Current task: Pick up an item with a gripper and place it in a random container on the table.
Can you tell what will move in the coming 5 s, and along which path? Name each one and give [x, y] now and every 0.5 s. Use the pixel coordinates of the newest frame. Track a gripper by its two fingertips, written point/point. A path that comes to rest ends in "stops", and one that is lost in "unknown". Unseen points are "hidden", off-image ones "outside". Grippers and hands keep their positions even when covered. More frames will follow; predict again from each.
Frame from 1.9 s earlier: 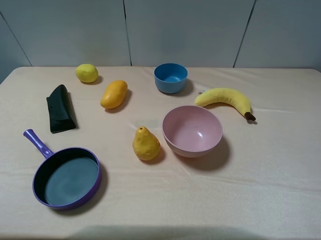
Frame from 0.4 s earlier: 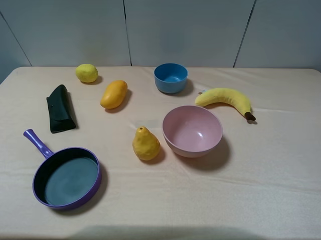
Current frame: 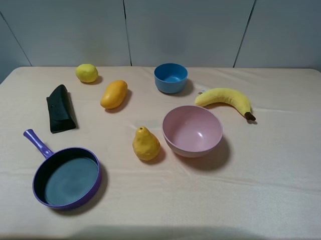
orange mango: [114, 94] [114, 94] [114, 94] [114, 94] [114, 94] [114, 94] [114, 94] [114, 93] [114, 90] [114, 86] [114, 81]
black robot gripper: outside outside [0, 55]/[36, 67] [46, 65]/[81, 76] [85, 77]/[119, 86] [97, 89]/[129, 98] [102, 94]/[132, 101] [105, 93]/[132, 100] [105, 89]/[130, 95] [106, 85]/[128, 90] [105, 79]/[128, 84]

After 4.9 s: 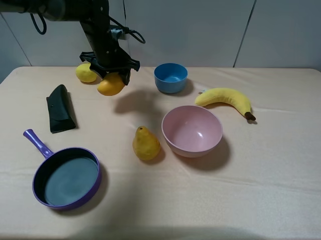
orange mango: [113, 82] [120, 73] [142, 75] [176, 87] [194, 103] [199, 116] [197, 122] [193, 132] stops
black robot gripper: [104, 80]/[126, 86] [111, 71]/[134, 77] [135, 73]/[158, 80] [170, 83]/[193, 92] [188, 98]/[212, 109] [193, 109]/[217, 121] [191, 115]/[215, 127] [184, 115]/[217, 134] [185, 106]/[223, 127] [190, 93]/[232, 113] [186, 80]/[234, 99]

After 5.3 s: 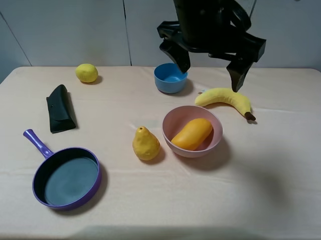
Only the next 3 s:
black robot gripper: [184, 73]/[235, 92] [131, 76]/[187, 101] [0, 103]/[85, 138] outside outside outside outside

